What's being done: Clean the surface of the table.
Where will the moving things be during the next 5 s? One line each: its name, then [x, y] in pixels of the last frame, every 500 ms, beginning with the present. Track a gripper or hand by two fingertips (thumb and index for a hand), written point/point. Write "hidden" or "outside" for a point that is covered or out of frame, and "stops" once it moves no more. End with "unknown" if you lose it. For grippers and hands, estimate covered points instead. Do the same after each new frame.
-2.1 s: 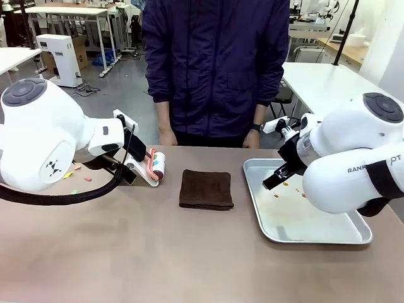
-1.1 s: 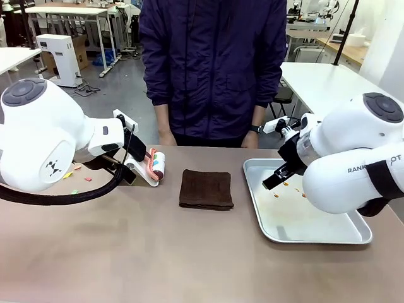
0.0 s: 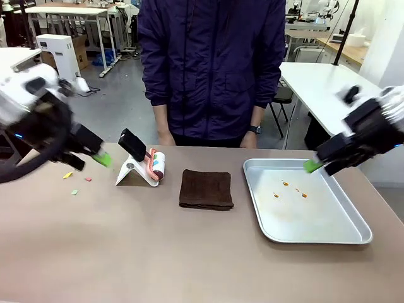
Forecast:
robot's left gripper: [110, 165]/[86, 169] [14, 137]/[7, 157] outside outside outside [31, 112]/[23, 139] [98, 117]/[77, 133] [124, 127]/[100, 141] [132, 133]/[109, 147] stops
robot's right gripper: [326, 173]/[306, 168] [397, 169]/[398, 144] outside outside outside [397, 156]/[394, 132] [298, 153]/[276, 139] [240, 184]/[213, 175] [230, 191]/[204, 183] [230, 189]/[204, 180] [233, 187]/[206, 179]

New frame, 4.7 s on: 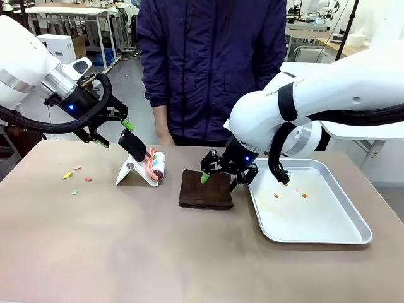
pink lint roller with black handle: [145, 156] [145, 156] [145, 156] [145, 156] [145, 156] [145, 156] [146, 156] [137, 149] [122, 136] [107, 122] [33, 126]
brown cloth: [206, 190] [206, 190] [206, 190] [206, 190] [206, 190] [205, 190] [205, 190] [213, 188] [226, 185] [240, 181] [301, 178]
robot's left gripper: [133, 131]/[111, 146] [134, 134]/[112, 149] [139, 136]/[118, 151] [142, 136]/[121, 151] [139, 143]/[129, 150] [136, 146]/[134, 147] [138, 145]/[133, 148] [139, 142]/[135, 145] [141, 130]/[137, 134] [85, 115]/[84, 121] outside
robot's right gripper: [229, 190]/[203, 181] [233, 183]/[207, 176] [227, 188]/[201, 182] [232, 188]/[206, 183] [226, 192]/[210, 189] [223, 191]/[213, 189] [218, 191]/[216, 190] [217, 190]/[215, 189] [219, 169]/[217, 168] [246, 164]/[245, 162] [310, 155]/[310, 153]

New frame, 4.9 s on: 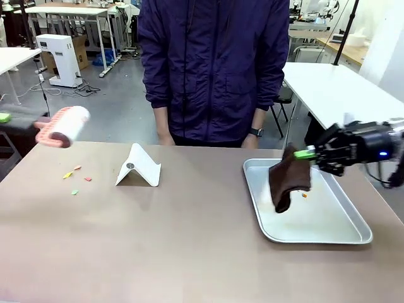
pink lint roller with black handle: [39, 124] [8, 134] [2, 135] [2, 136] [2, 136] [2, 136] [2, 136] [4, 140] [10, 152] [16, 163] [30, 172]
brown cloth: [288, 178] [349, 177] [364, 186] stops
hand on the left: [175, 152]/[170, 162] [175, 152]/[170, 162] [175, 153]/[170, 162] [175, 153]/[170, 162] [176, 147]/[173, 157] [157, 124]/[147, 132] [120, 123]/[94, 131] [120, 123]/[94, 130] [121, 124]/[95, 131] stops
robot's left gripper: [7, 120]/[9, 127] outside outside outside outside outside outside outside outside outside [7, 170]/[5, 175]
robot's right gripper: [296, 160]/[296, 157] [362, 155]/[363, 152] [373, 173]/[374, 171] stops

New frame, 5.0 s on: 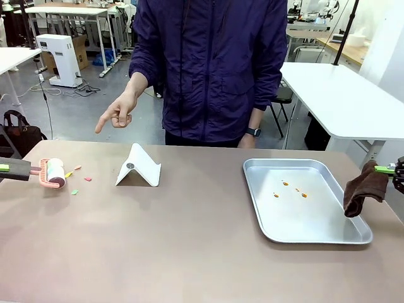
pink lint roller with black handle: [30, 172] [31, 169] [40, 170] [55, 167] [74, 163] [62, 144] [30, 140] hidden hidden hidden [5, 179]
yellow paper scrap: [68, 175] [68, 175] hidden [83, 166] hidden hidden [37, 145] hidden hidden hidden [32, 175]
orange paper scrap: [78, 168] [78, 168] [78, 168] hidden [100, 155] hidden hidden hidden hidden hidden [29, 167]
hand on the left: [122, 124]/[97, 133] [123, 125]/[98, 133] [123, 126]/[98, 134] [135, 128]/[127, 134] [153, 143]/[150, 153] [150, 147]/[146, 158] [146, 147]/[142, 157] [154, 147]/[150, 158] [170, 147]/[165, 158] [178, 146]/[173, 157] [179, 145]/[174, 156]
hand on the right: [238, 153]/[242, 162] [237, 153]/[242, 162] [237, 153]/[242, 162] [237, 153]/[241, 163] [229, 152]/[233, 161] [228, 153]/[232, 162] [230, 152]/[235, 161] [231, 151]/[236, 160] [240, 151]/[244, 161] [245, 151]/[249, 161] [244, 151]/[248, 160]
robot's left gripper: [7, 170]/[5, 175] [10, 168]/[8, 173] [19, 169]/[17, 174] [36, 166]/[34, 171] [58, 161]/[56, 166] [65, 152]/[63, 156] outside outside outside outside outside

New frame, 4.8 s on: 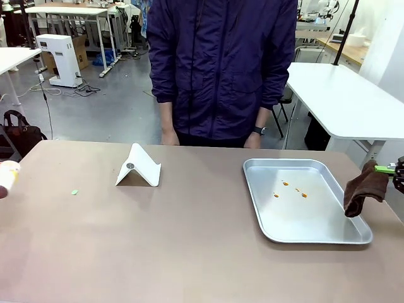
pink lint roller with black handle: [2, 179] [11, 180] [22, 181] [33, 182] [52, 180] [48, 172] [9, 156] [3, 169] stops
brown cloth: [365, 188] [365, 188] [365, 188] [365, 188] [365, 188] [365, 188] [365, 188] [365, 188] [365, 188] [365, 188] [355, 185]
yellow paper scrap: [15, 174] [41, 177] [55, 179] hidden hidden [74, 170] [37, 157] [7, 178] [1, 179] stops
orange paper scrap: [11, 166] [38, 169] [53, 172] [68, 175] hidden hidden hidden hidden hidden hidden hidden
green paper scrap: [74, 192] [74, 192] [74, 192] [74, 192] hidden hidden [48, 143] [17, 164] [10, 164] stops
robot's left gripper: outside outside [3, 178]/[2, 183] [12, 180]/[9, 184] [34, 178]/[32, 183] [44, 172]/[42, 177] outside outside stops

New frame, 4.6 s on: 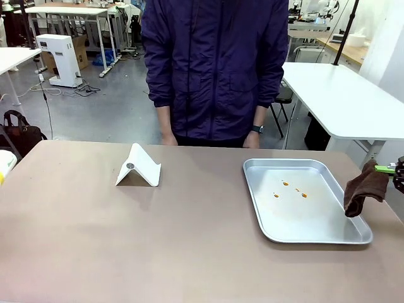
brown cloth: [365, 188] [352, 184] [340, 180] [329, 179] [320, 181] [308, 185] [297, 187] [285, 194] [282, 199] [296, 194] [304, 188]
hand on the left: [177, 148]/[172, 159] [175, 148]/[170, 158] [172, 147]/[167, 158] stops
robot's right gripper: [374, 172]/[374, 170] [374, 172]/[374, 170] [367, 173]/[367, 171] [330, 161]/[329, 159] [323, 168]/[321, 167] [304, 176]/[302, 175] [287, 184]/[285, 183] [271, 191]/[270, 190] [269, 202]/[268, 201] [287, 191]/[286, 190] [299, 182]/[298, 180]

